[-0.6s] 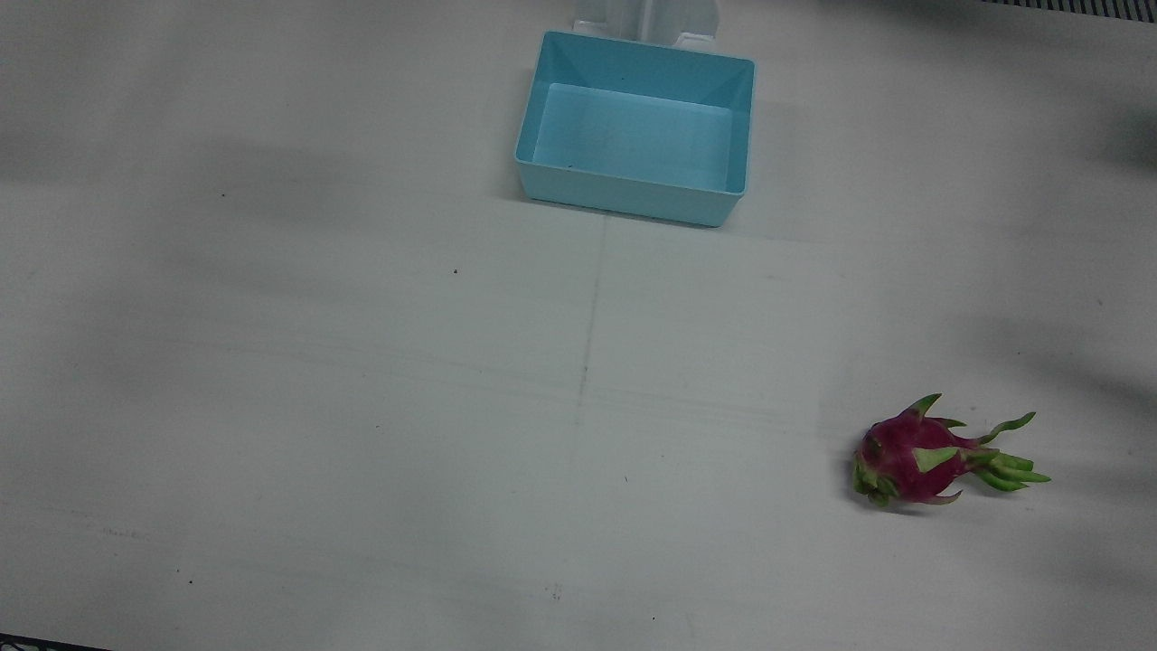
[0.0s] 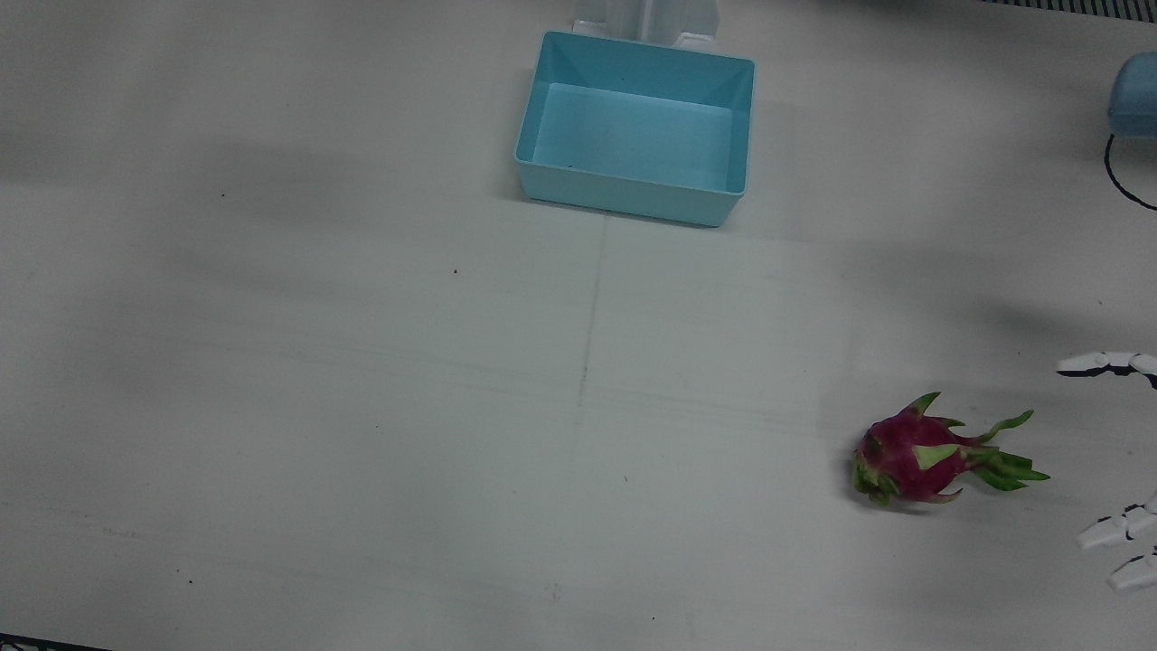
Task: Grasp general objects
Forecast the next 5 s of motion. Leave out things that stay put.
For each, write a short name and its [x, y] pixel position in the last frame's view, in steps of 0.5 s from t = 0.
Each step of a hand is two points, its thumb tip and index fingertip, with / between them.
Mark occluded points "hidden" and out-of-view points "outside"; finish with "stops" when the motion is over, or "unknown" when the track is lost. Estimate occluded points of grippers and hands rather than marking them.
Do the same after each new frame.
pink dragon fruit: [926, 458] [926, 458] [926, 458] [926, 458] [926, 458] [926, 458] [926, 456] [926, 453] [919, 440] [890, 398] [780, 259]
white five-fingered robot hand: [1058, 369]/[1081, 541] [973, 357]/[1000, 531] [889, 346]/[918, 522] [842, 347]/[869, 519] [860, 370]/[879, 528] [879, 394]/[889, 538] [888, 405]/[896, 532] [889, 405]/[902, 512] [885, 395]/[899, 488] [863, 353]/[869, 447] [778, 210]/[742, 310]

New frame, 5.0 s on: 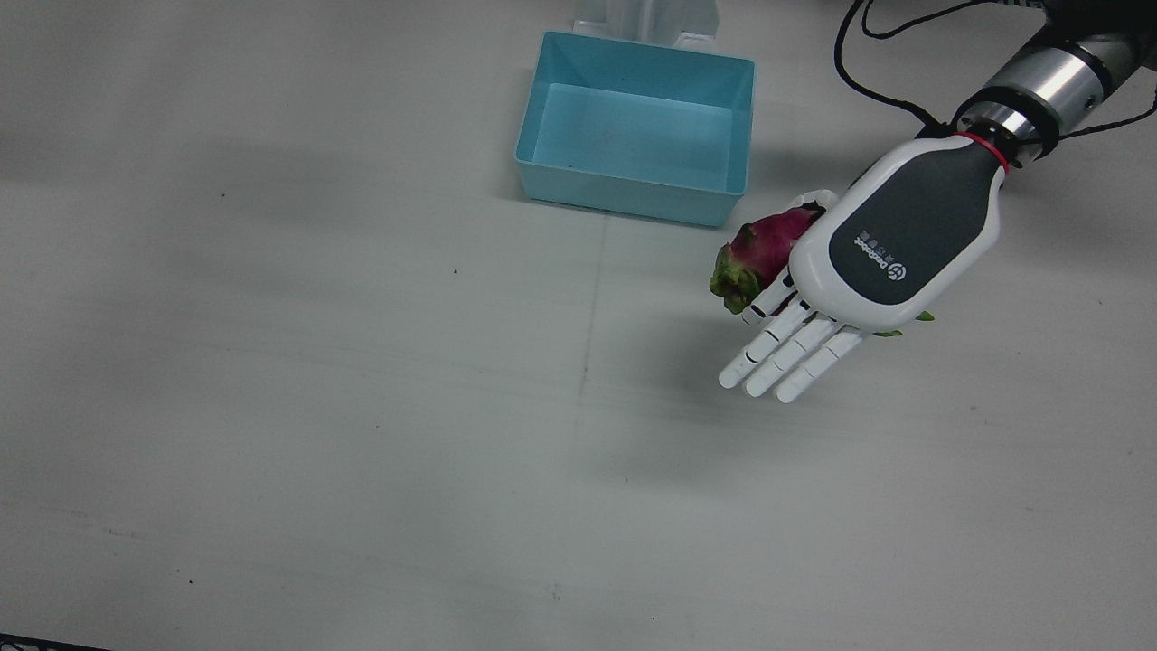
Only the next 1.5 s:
pink dragon fruit: [785, 266] [698, 147] [611, 28] [564, 16]
white five-fingered robot hand: [783, 215]/[748, 318] [695, 119]/[643, 178] [608, 22]/[538, 38] [570, 0]/[504, 19]

